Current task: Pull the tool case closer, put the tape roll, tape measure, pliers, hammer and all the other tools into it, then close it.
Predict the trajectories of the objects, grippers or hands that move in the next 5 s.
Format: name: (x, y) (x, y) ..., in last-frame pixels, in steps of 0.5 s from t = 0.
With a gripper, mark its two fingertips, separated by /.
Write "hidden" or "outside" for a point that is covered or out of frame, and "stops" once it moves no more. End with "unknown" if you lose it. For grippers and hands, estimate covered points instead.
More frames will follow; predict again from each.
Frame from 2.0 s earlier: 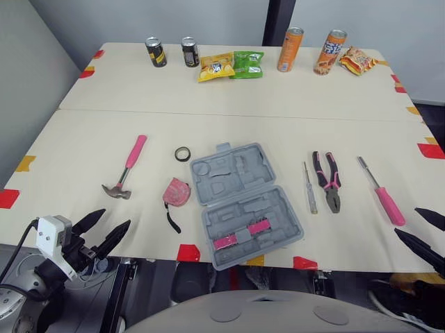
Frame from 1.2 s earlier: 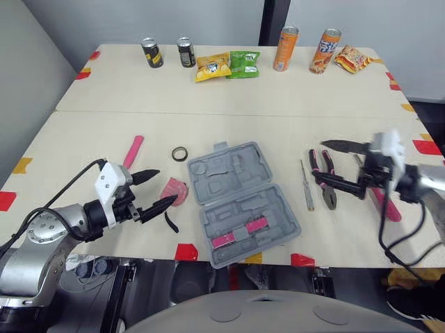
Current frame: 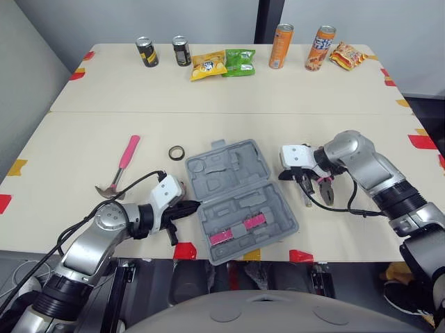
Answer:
grey plastic tool case: (240, 201) (243, 201) (241, 204) (245, 218) (245, 224) (245, 224) stops
left gripper: (200, 201)/(201, 204) (204, 199)/(205, 202) (204, 192)/(204, 195) (207, 206)/(207, 209) (205, 214)/(206, 216) (198, 202)/(199, 205) (191, 191)/(192, 193) (170, 178)/(172, 180) (116, 200)/(132, 213) (107, 200)/(125, 216) (146, 173)/(161, 195)
right gripper: (279, 176)/(278, 179) (275, 182)/(274, 184) (278, 199)/(277, 201) (284, 210)/(283, 212) (283, 216)/(282, 218) (289, 205)/(288, 207) (294, 194)/(293, 196) (310, 173)/(309, 176) (387, 203)/(370, 221) (405, 205)/(385, 226) (382, 180)/(365, 205)

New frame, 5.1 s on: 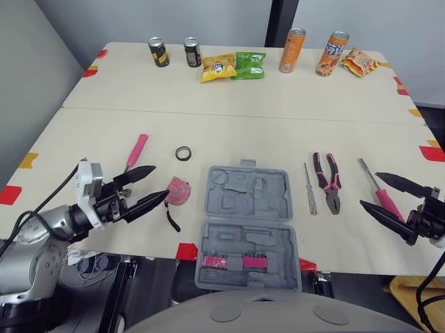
black tape roll: (183, 153) (185, 152) (182, 151) (182, 151) (183, 151) (187, 150) (197, 152) (216, 167) (223, 171) stops
left gripper: (156, 166)/(170, 190) (160, 139)/(169, 169) (184, 127)/(183, 154) (187, 141)/(181, 156) (184, 150)/(179, 163) (185, 153)/(184, 162) (195, 155)/(197, 161) (215, 171)/(216, 177) (225, 174)/(224, 180) stops
right gripper: (375, 173)/(359, 200) (318, 151)/(310, 189) (314, 156)/(302, 193) (312, 154)/(298, 190) (307, 155)/(295, 192) (308, 160)/(297, 199) (312, 169)/(301, 209) (312, 176)/(301, 219) (311, 177)/(299, 222) (314, 178)/(301, 222) (315, 180)/(302, 224)

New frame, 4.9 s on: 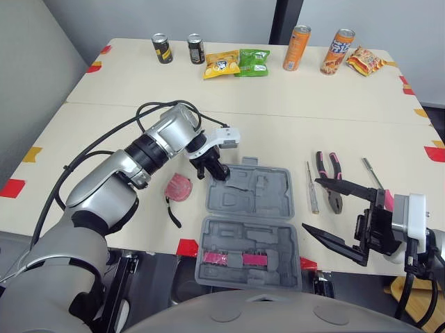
black tape roll: (222, 172) (221, 174) (220, 176) (220, 176) (219, 176) stops
left gripper: (225, 176)/(224, 180) (226, 173)/(223, 183) (225, 159)/(226, 173) (226, 164)/(225, 171) (225, 165)/(225, 175) (224, 166)/(225, 179) (223, 166)/(225, 182) (184, 142)/(193, 148) (126, 196)/(147, 210) (135, 196)/(157, 208) (143, 196)/(166, 207)
right gripper: (315, 180)/(302, 223) (314, 180)/(302, 224) (316, 176)/(303, 219) (316, 172)/(303, 215) (314, 172)/(302, 215) (313, 173)/(301, 214) (314, 171)/(301, 210) (321, 148)/(298, 173) (383, 210)/(359, 230) (352, 191)/(337, 220) (321, 171)/(315, 210)

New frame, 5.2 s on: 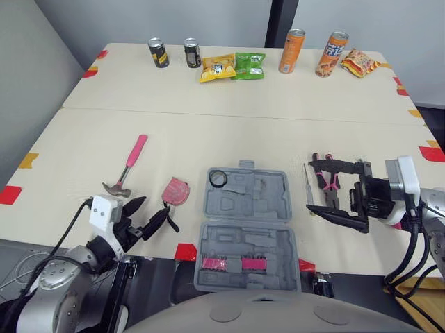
pink tape measure: (175, 192) (175, 192) (175, 192) (177, 191) (179, 190) (181, 189) (181, 186) (180, 187) (179, 187) (185, 178) (208, 158)
left gripper: (147, 196)/(170, 206) (150, 185)/(168, 203) (154, 173)/(165, 200) (165, 176)/(171, 198) (176, 179)/(176, 196) (187, 182)/(181, 194) (183, 183)/(180, 192) (184, 171)/(174, 200) (190, 177)/(179, 203) (194, 168)/(187, 192) (217, 146)/(212, 174)
right gripper: (308, 163)/(306, 205) (305, 164)/(304, 206) (302, 164)/(302, 207) (304, 167)/(302, 210) (306, 169)/(302, 213) (308, 171)/(302, 216) (308, 168)/(303, 213) (306, 171)/(302, 216) (307, 174)/(302, 219) (302, 166)/(293, 204) (273, 154)/(257, 174)

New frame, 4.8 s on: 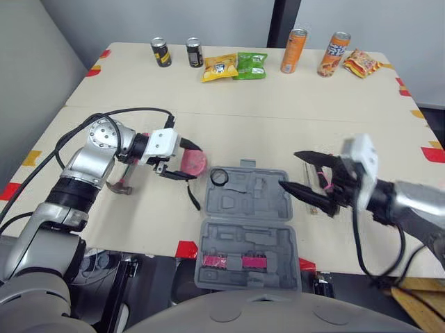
pink tape measure: (193, 162) (230, 152) (237, 162) (280, 191) (339, 227) (348, 235) (348, 235) (347, 234) (346, 234) (329, 217) (308, 196)
left gripper: (202, 151)/(197, 178) (238, 139)/(234, 169) (243, 143)/(243, 177) (235, 160)/(236, 201) (215, 191)/(211, 238) (217, 197)/(211, 246) (215, 194)/(210, 243) (205, 193)/(200, 241) (191, 197)/(185, 244) (187, 194)/(182, 239) (185, 189)/(183, 232)
right gripper: (293, 153)/(278, 182) (243, 155)/(225, 163) (241, 164)/(234, 163) (284, 191)/(279, 189) (342, 226)/(337, 224) (348, 234)/(344, 232) (358, 225)/(353, 238) (364, 211)/(363, 248) (342, 214)/(350, 253) (322, 201)/(330, 236) (303, 184)/(308, 213)

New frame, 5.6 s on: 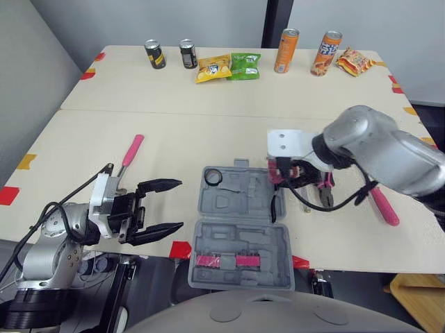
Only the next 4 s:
pink tape measure: (283, 171) (274, 177) (266, 181) stops
left gripper: (183, 182)/(184, 223) (180, 179)/(183, 217) (177, 176)/(183, 213) (178, 177)/(184, 213) (180, 175)/(186, 212) (180, 173)/(186, 210) (179, 170)/(186, 205) (174, 167)/(186, 194) (151, 177)/(168, 195)
right gripper: (280, 164)/(282, 186) (271, 168)/(272, 190) (263, 171)/(264, 194) (260, 168)/(260, 196) (255, 161)/(251, 190) (260, 169)/(256, 187) (264, 173)/(260, 184) (268, 172)/(264, 182) (319, 185)/(307, 198)

